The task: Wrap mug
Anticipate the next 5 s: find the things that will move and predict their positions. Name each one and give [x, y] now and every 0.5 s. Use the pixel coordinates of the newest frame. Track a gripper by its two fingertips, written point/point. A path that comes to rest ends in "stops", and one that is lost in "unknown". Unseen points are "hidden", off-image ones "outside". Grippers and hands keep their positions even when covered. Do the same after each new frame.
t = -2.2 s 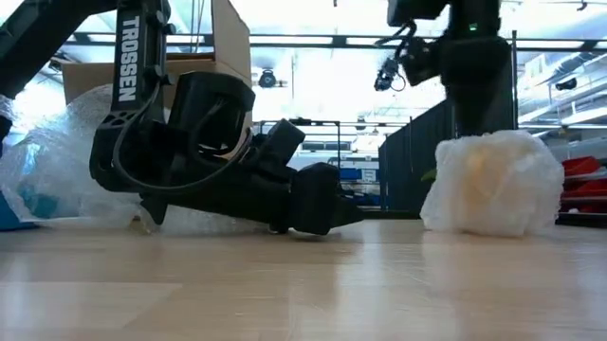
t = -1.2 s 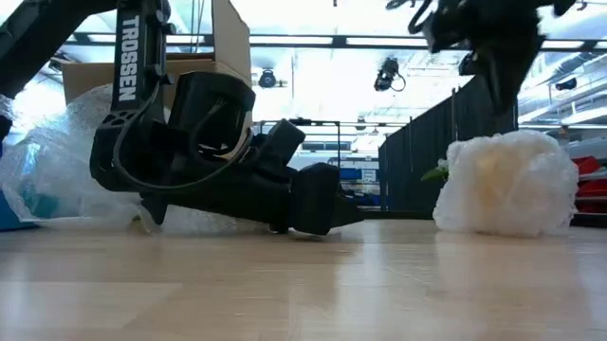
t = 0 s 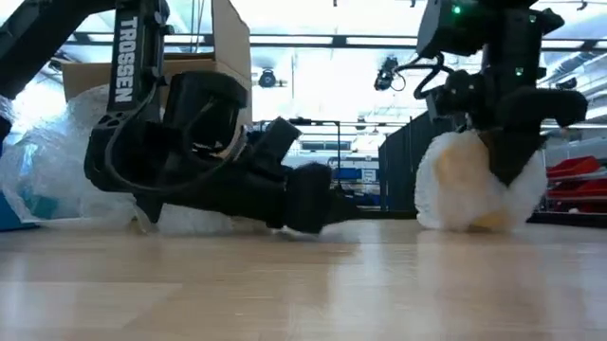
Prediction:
bubble-wrapped yellow mug: [480, 181] [379, 40] [368, 27] [380, 95] [370, 95] [381, 99] [384, 101] [382, 102] [385, 67] [391, 21] hidden
cardboard box: [161, 134] [161, 134] [161, 134] [161, 134] [161, 134] [178, 134] [185, 134] [185, 134] [217, 133] [269, 130] [313, 122]
bubble wrap sheet: [120, 167] [123, 163] [131, 166] stops
left gripper: [359, 215]/[357, 211] [226, 64]/[267, 2] outside [183, 16]/[202, 16] [211, 44]/[241, 52] [236, 53]/[265, 53] [234, 61]/[255, 58] [212, 69]/[223, 64] [229, 69]/[236, 63] [269, 60]/[276, 56] [301, 40]/[308, 35]
right gripper: [507, 187]/[484, 175] [423, 28]/[403, 19] outside [431, 99]/[408, 83] [414, 103]/[398, 85] [432, 107]/[413, 88] [436, 109]/[417, 90] [431, 110]/[412, 91] [433, 71]/[416, 53] [438, 17]/[422, 2] outside

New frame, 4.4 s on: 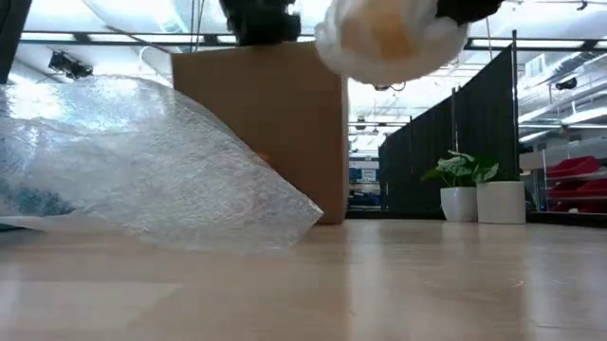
cardboard box: [261, 132] [304, 124] [347, 116] [388, 108] [429, 99] [441, 99] [443, 99] [435, 99] [422, 99] [412, 101] [368, 108]
bubble wrap sheet: [137, 169] [132, 170] [128, 170] [124, 170] [120, 170] [121, 170] [121, 170] [121, 170] [121, 170] [120, 171] [113, 171]
orange mug: [242, 189] [238, 188] [234, 188] [232, 188] [230, 188] [230, 188] [230, 188] [230, 188] [230, 188] [228, 188] [218, 188]
left gripper: [263, 64]/[269, 60] [295, 44]/[302, 39] [327, 24]/[334, 19] outside outside outside outside outside outside outside [294, 80]/[298, 75]
right gripper: [438, 17]/[422, 2] outside outside outside outside outside outside outside outside [542, 88]/[528, 77] [496, 103]/[472, 86]

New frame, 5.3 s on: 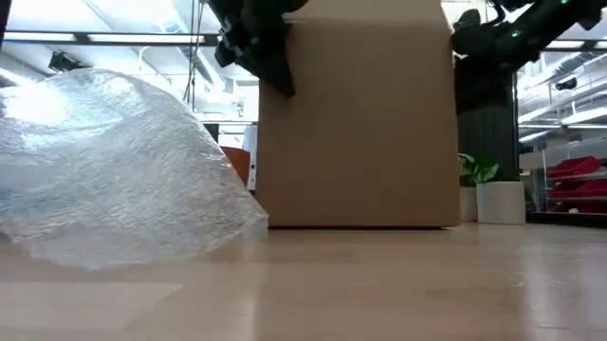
bubble wrap sheet: [109, 171] [109, 171] [109, 171] [109, 171] [121, 176] [139, 180] [153, 122] [164, 115] [175, 108] [296, 65] [417, 89]
left gripper: [289, 97]/[294, 93] [270, 119]/[276, 115] [260, 132]/[266, 127] outside [190, 218]/[202, 207] [199, 239]/[230, 234] [174, 23]/[188, 14] [131, 46]/[147, 38] [88, 69]/[106, 63] [66, 81]/[85, 76] outside
right gripper: [457, 114]/[446, 106] [455, 132]/[447, 124] [460, 128]/[464, 127] [450, 77]/[451, 101] [389, 72]/[376, 123] [323, 3]/[306, 88] [275, 3]/[294, 8] [277, 37]/[292, 46] [278, 70]/[290, 83] [279, 87]/[289, 102] outside

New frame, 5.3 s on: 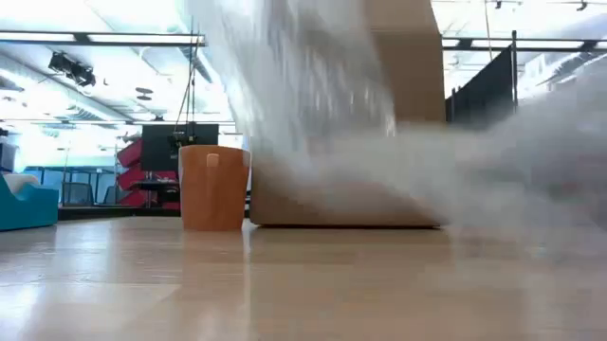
bubble wrap sheet: [417, 156] [346, 199] [275, 242] [291, 257] [303, 271] [303, 273] [303, 272] [300, 268] [297, 264] stops
orange mug: [215, 188] [215, 188] [215, 188] [215, 188] [215, 188] [215, 188] [212, 176] [203, 116] [195, 57] [204, 16] [286, 49]
left gripper: outside outside [81, 83]/[93, 78] outside outside [195, 84]/[215, 88] [188, 162]/[209, 157] outside outside outside outside

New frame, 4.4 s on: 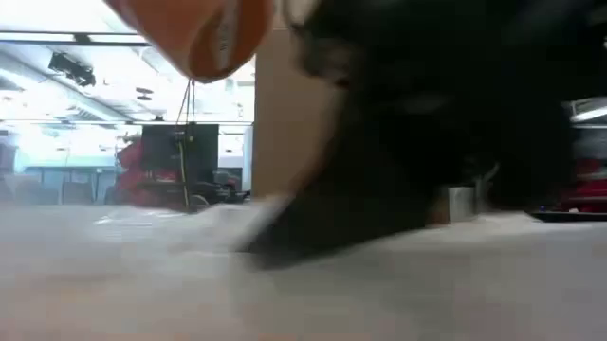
bubble wrap sheet: [294, 260] [299, 260] [303, 260] [304, 258] [308, 256] [307, 257] [312, 252] [340, 221] [283, 212] [217, 216] [209, 214]
orange mug: [188, 9] [269, 43] [351, 76] [307, 125] [247, 115] [207, 131] [225, 164] [224, 165] [224, 165] [224, 165] [229, 165]
left gripper: outside outside [353, 52]/[346, 33] [287, 121]/[298, 103] [223, 109]/[239, 98] [171, 121]/[191, 110] [193, 143]/[211, 131] outside outside outside outside
right gripper: [237, 250]/[261, 265] outside outside outside outside outside outside [536, 14]/[552, 19] outside outside [227, 61]/[239, 67]

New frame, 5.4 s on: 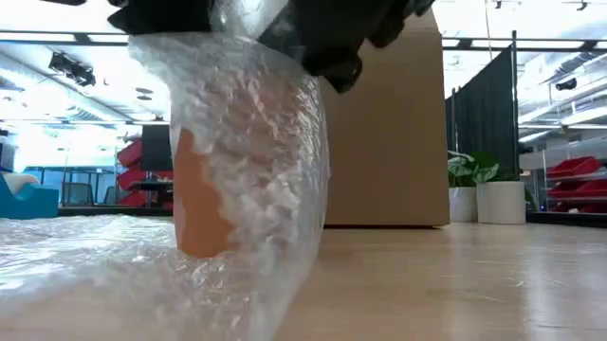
bubble wrap sheet: [209, 216] [209, 216] [206, 213] [197, 202] [185, 195] [171, 188] [156, 182] [182, 191] [228, 206] [268, 222] [289, 232]
orange mug: [241, 166] [241, 166] [239, 166] [233, 166] [229, 164] [225, 162] [221, 160] [248, 159] [290, 159] [329, 162] [353, 169]
left gripper: [185, 71]/[209, 66] [186, 72]/[210, 65] [187, 65]/[210, 53] [182, 27]/[198, 20] [176, 26]/[192, 20] [170, 43]/[189, 37] [163, 61]/[186, 53] [186, 96]/[204, 88] [223, 141]/[234, 132] [260, 178]/[265, 168] [286, 188]/[293, 177]
right gripper: [242, 57]/[252, 64] outside [266, 50]/[278, 60] [250, 60]/[260, 70] [240, 60]/[250, 70] [233, 55]/[244, 64] [225, 49]/[237, 59] [247, 51]/[261, 60] [282, 57]/[299, 65] [322, 70]/[340, 76] [358, 95]/[375, 97]

